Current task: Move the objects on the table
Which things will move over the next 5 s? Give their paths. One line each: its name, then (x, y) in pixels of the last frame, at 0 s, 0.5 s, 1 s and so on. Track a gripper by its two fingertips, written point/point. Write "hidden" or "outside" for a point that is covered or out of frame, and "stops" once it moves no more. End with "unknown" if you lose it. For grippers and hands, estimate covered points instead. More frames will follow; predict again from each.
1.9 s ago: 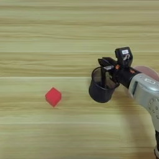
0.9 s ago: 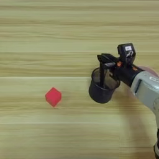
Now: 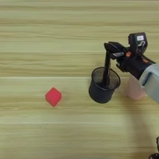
black marker: (107, 66) (111, 54) (128, 44) (146, 41) (157, 54) (154, 64) (149, 69) (145, 73) (144, 74) stops
black robot gripper: (104, 43)/(109, 42) (110, 30)/(115, 29) (130, 18)/(135, 17) (148, 12)/(154, 11) outside (157, 41)/(158, 40) (151, 47)/(154, 46) (146, 52)/(152, 51) (142, 51)/(157, 51) (138, 48)/(158, 45) (122, 46)/(148, 40)

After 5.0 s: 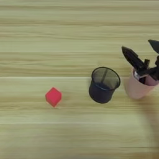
black mesh pen holder: (104, 85) (104, 85) (104, 85) (104, 85) (104, 85) (105, 84) (109, 81) stops
black robot gripper: (122, 46)/(148, 40) (97, 62)/(120, 48) (69, 90)/(89, 70) (66, 95)/(86, 78) (64, 100)/(84, 85) (64, 103)/(83, 89) (69, 98)/(89, 86) (58, 108)/(77, 91) (54, 111)/(72, 93) (49, 111)/(66, 92) (44, 107)/(61, 89)

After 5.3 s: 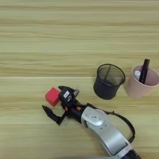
red cube: (53, 97) (53, 97) (53, 97) (55, 97) (65, 91) (75, 86) (79, 86) (79, 90) (80, 88) stops
black robot gripper: (42, 105)/(58, 87) (43, 104)/(58, 88) (44, 102)/(57, 90) (47, 99)/(59, 90) (57, 92)/(69, 85) (67, 85)/(80, 81) (71, 85)/(84, 81) (71, 89)/(84, 86) (72, 87)/(86, 84) (65, 90)/(86, 83) (63, 90)/(85, 82)

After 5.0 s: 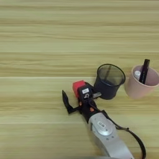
black robot gripper: (63, 90)/(85, 82) (62, 87)/(84, 78) (62, 78)/(85, 69) (64, 72)/(88, 63) (74, 66)/(100, 57) (91, 58)/(118, 50) (105, 58)/(135, 51) (117, 58)/(147, 53) (121, 60)/(147, 55) (126, 61)/(146, 58) (129, 62)/(146, 60)

